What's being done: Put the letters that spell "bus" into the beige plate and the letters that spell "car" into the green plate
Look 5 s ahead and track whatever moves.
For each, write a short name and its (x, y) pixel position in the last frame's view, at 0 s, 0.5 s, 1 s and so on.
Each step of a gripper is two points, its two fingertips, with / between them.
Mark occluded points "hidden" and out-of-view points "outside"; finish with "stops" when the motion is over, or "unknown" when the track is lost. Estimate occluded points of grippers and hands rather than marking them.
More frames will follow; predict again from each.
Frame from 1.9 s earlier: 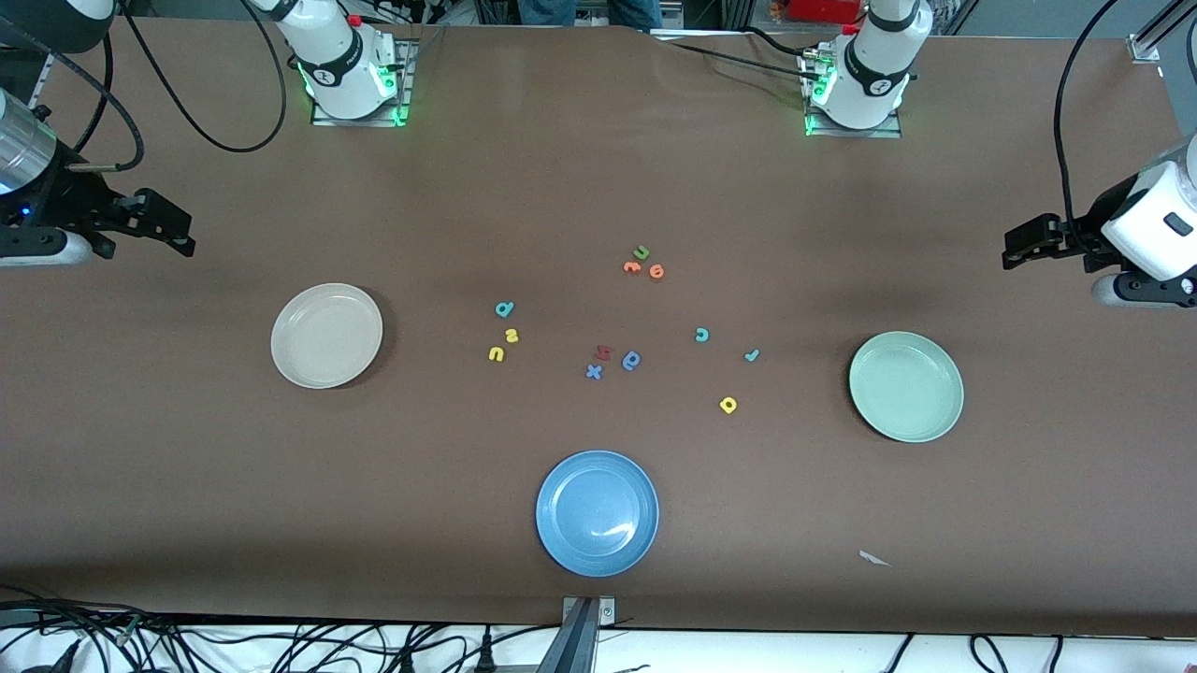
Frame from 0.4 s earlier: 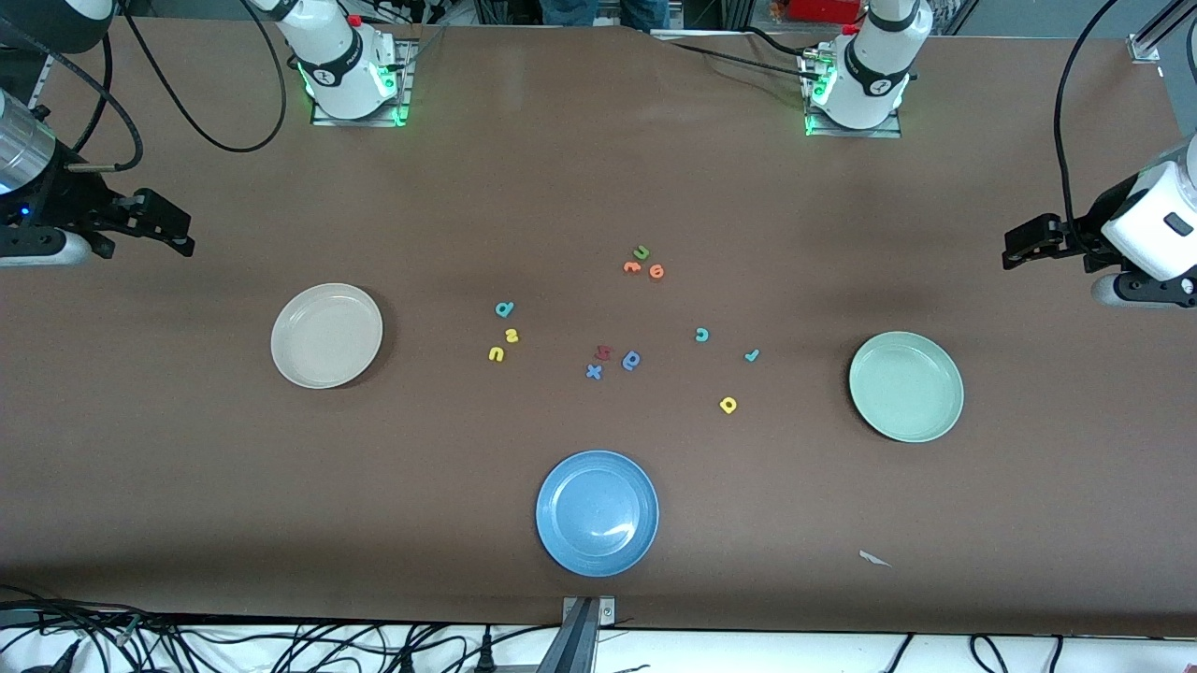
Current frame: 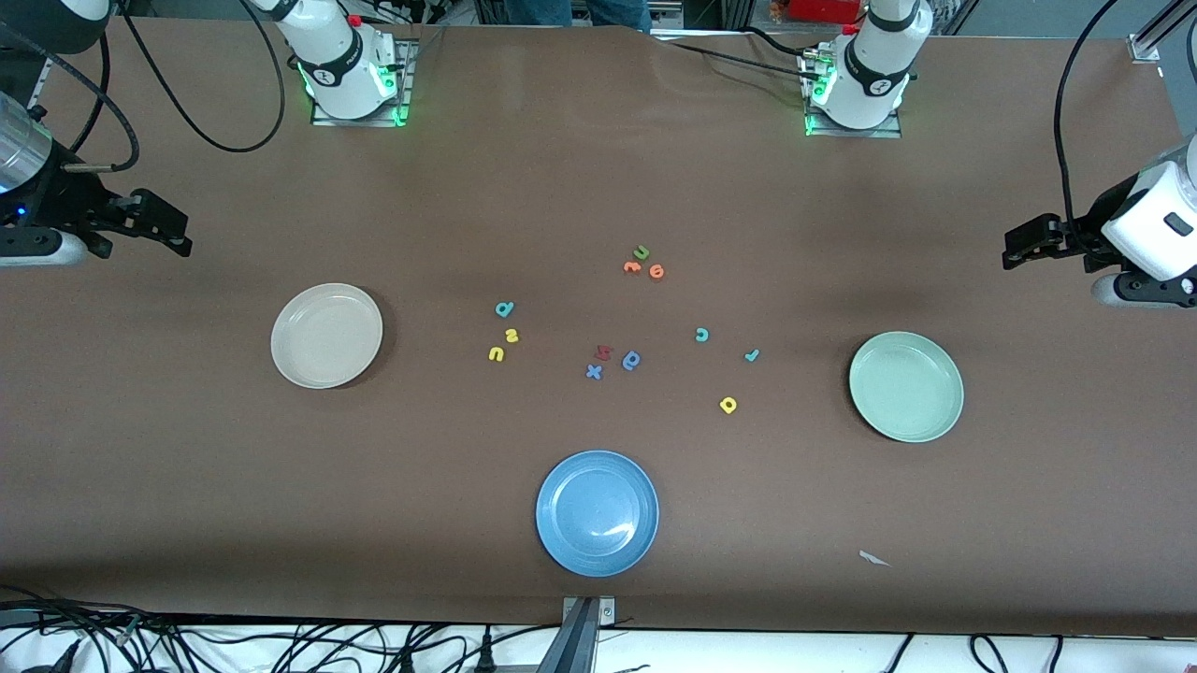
robot's left gripper: (1007, 261)/(1083, 263) (1007, 263)/(1084, 265) (1007, 263)/(1084, 265) (1007, 263)/(1084, 266) (947, 290)/(1018, 294) (800, 337)/(858, 336) (715, 371)/(766, 364) (712, 402)/(757, 392) (707, 408)/(749, 399) (709, 406)/(740, 399) (719, 406)/(737, 402)
robot's right gripper: (113, 252)/(186, 250) (113, 252)/(186, 250) (112, 252)/(184, 250) (183, 241)/(248, 236) (324, 296)/(380, 297) (450, 289)/(496, 308) (473, 302)/(508, 324) (483, 301)/(511, 318) (493, 306)/(506, 314) (454, 310)/(467, 316) (341, 312)/(355, 317)

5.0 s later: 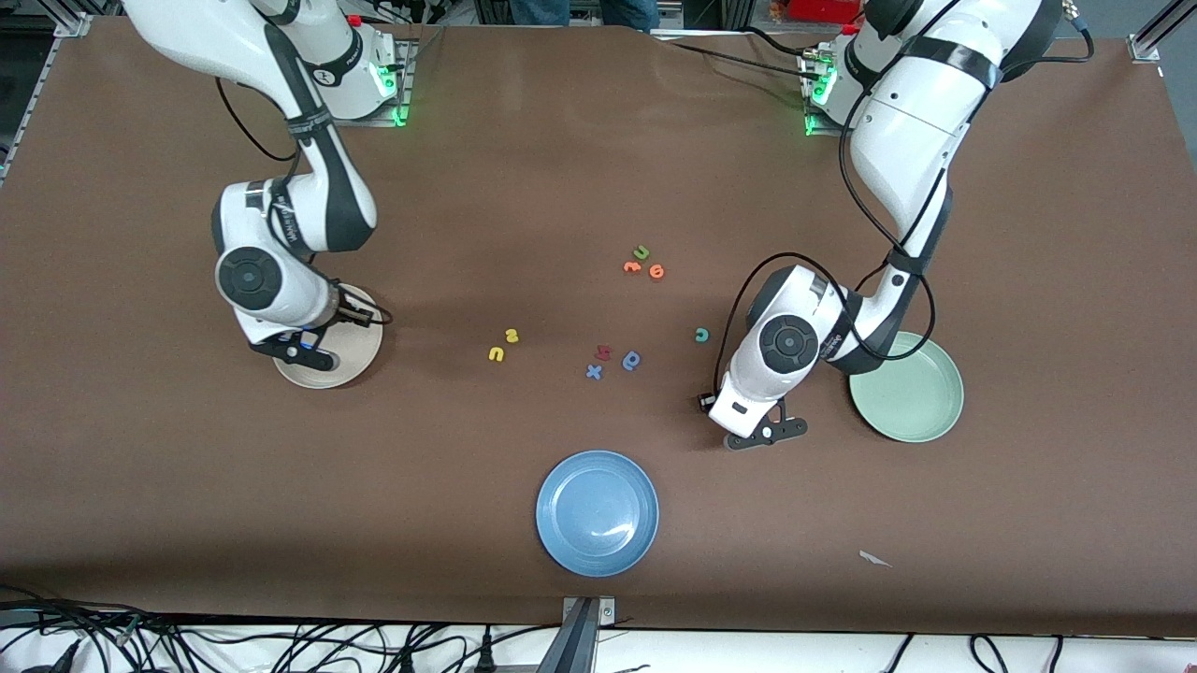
yellow letter s: (512, 335) (512, 335) (512, 335) (512, 335) (512, 335) (512, 335) (512, 335) hidden hidden (318, 327) hidden
robot's left gripper: (719, 406)/(737, 402) (721, 407)/(737, 403) (787, 416)/(804, 414) (876, 404)/(894, 404) (889, 376)/(913, 377) (841, 373)/(892, 373) (749, 357)/(796, 349) (729, 364)/(771, 353) (733, 360)/(767, 351) stops
robot's right gripper: (340, 312)/(354, 316) (323, 306)/(351, 314) (342, 318)/(393, 328) (428, 334)/(477, 340) (485, 329)/(526, 332) (493, 331)/(522, 334) (505, 334)/(516, 335) (436, 340)/(447, 340) (310, 331)/(321, 329) (300, 326)/(335, 319) (354, 335)/(404, 335)

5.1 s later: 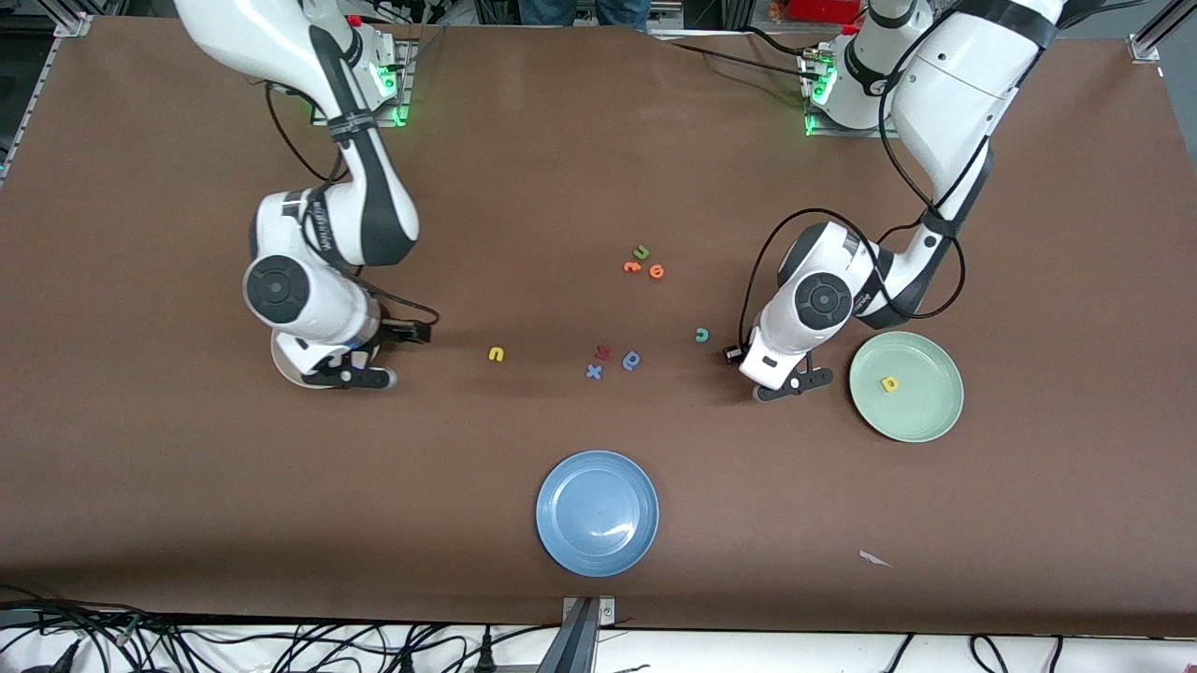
yellow letter u: (496, 353) hidden hidden hidden hidden hidden hidden hidden (357, 346) stops
robot's left gripper: (741, 357)/(758, 352) (742, 356)/(757, 352) (743, 356)/(755, 352) (745, 356)/(754, 353) (745, 356)/(754, 353) (775, 363)/(785, 362) (882, 378)/(893, 378) (900, 379)/(936, 382) (785, 368)/(836, 362) (707, 351)/(755, 345) (683, 339)/(726, 333)
robot's right gripper: (370, 335)/(419, 338) (447, 353)/(484, 362) (475, 352)/(508, 362) (490, 358)/(502, 361) (477, 358)/(489, 361) (372, 351)/(386, 352) (343, 346)/(356, 346) (324, 347)/(366, 347) (272, 317)/(329, 315) (253, 303)/(318, 294) (182, 277)/(253, 271)

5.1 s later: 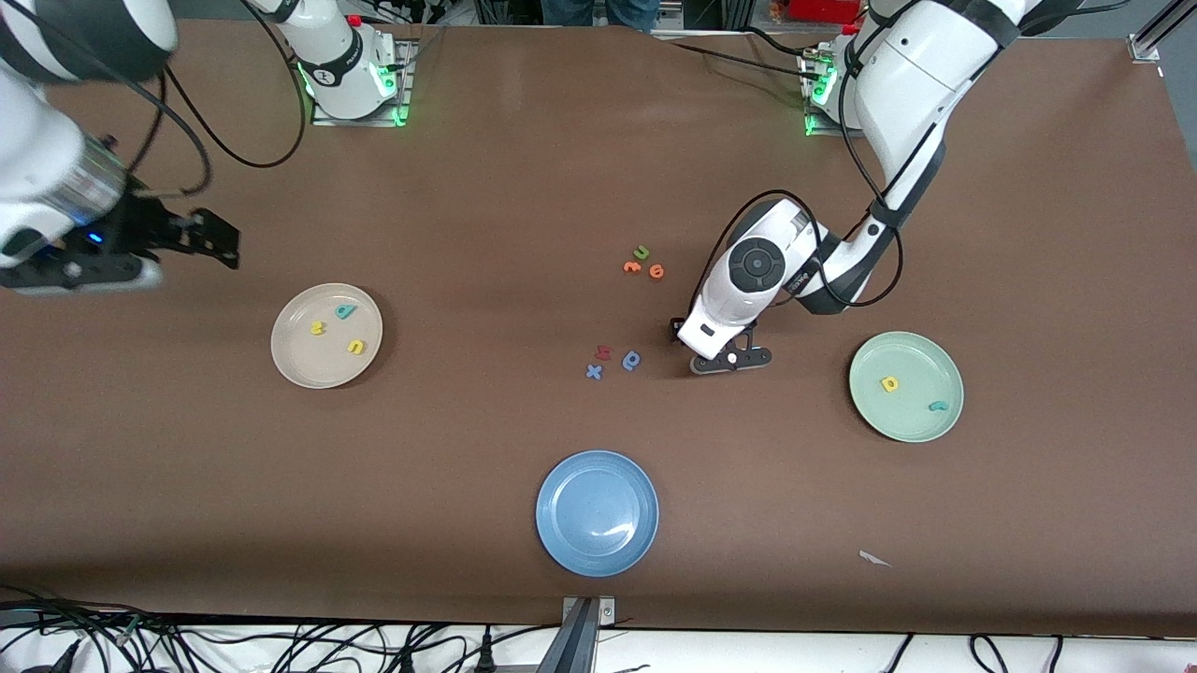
robot's left gripper: (684, 338)/(722, 333) (688, 333)/(713, 330) (693, 334)/(710, 332) (696, 334)/(708, 333) (754, 358)/(768, 357) (869, 373)/(883, 374) (896, 368)/(930, 373) (931, 361)/(993, 368) (960, 343)/(1025, 346) (989, 296)/(1062, 297) (1013, 268)/(1092, 269)
robot's right gripper: (160, 266)/(233, 262) (141, 231)/(211, 231) stops

